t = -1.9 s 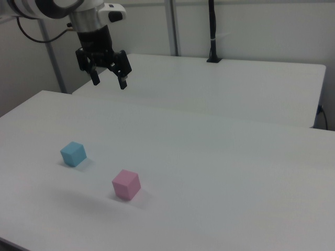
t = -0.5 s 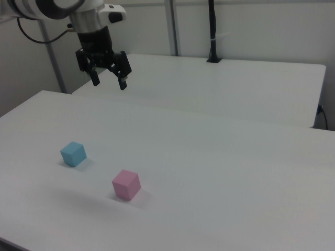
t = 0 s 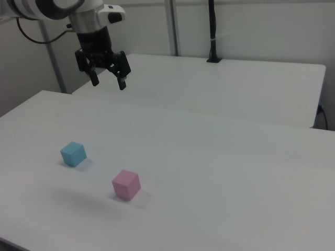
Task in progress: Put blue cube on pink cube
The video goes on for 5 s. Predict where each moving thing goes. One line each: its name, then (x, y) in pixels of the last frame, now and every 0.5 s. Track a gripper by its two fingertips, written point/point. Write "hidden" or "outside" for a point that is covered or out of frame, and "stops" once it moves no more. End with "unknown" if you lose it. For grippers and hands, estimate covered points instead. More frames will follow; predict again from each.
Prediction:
gripper: (123, 89)/(98, 85) (121, 89)/(97, 86) (121, 91)/(96, 87) (121, 91)/(96, 87) (121, 91)/(96, 87) (117, 94)/(92, 90) (95, 101)/(72, 94) (83, 118)/(64, 110) (82, 134)/(64, 128) (81, 148)/(64, 142) (78, 155)/(61, 150)

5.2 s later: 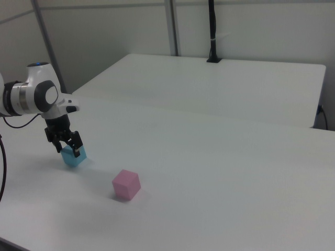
blue cube: (73, 154) (75, 145) (79, 136) (90, 129) (104, 127) (119, 138) (119, 150) (118, 161) (119, 166) (120, 168) (121, 170)
gripper: (77, 156)/(61, 152) (75, 155)/(66, 152) (78, 136)/(68, 134) (84, 125)/(73, 123) (108, 130)/(96, 127) (122, 142)/(109, 139) (124, 155)/(111, 153) (121, 166)/(108, 163) (123, 169)/(110, 166) (125, 173)/(110, 169) (130, 167)/(107, 162)

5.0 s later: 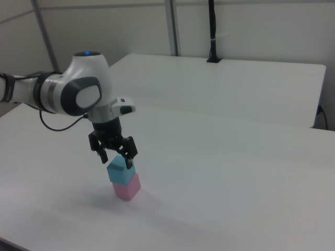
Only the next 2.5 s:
gripper: (130, 168)/(107, 163) (124, 123)/(101, 116) (123, 91)/(100, 83) (141, 92)/(117, 85) (135, 86)/(111, 81) (138, 88)/(114, 82)

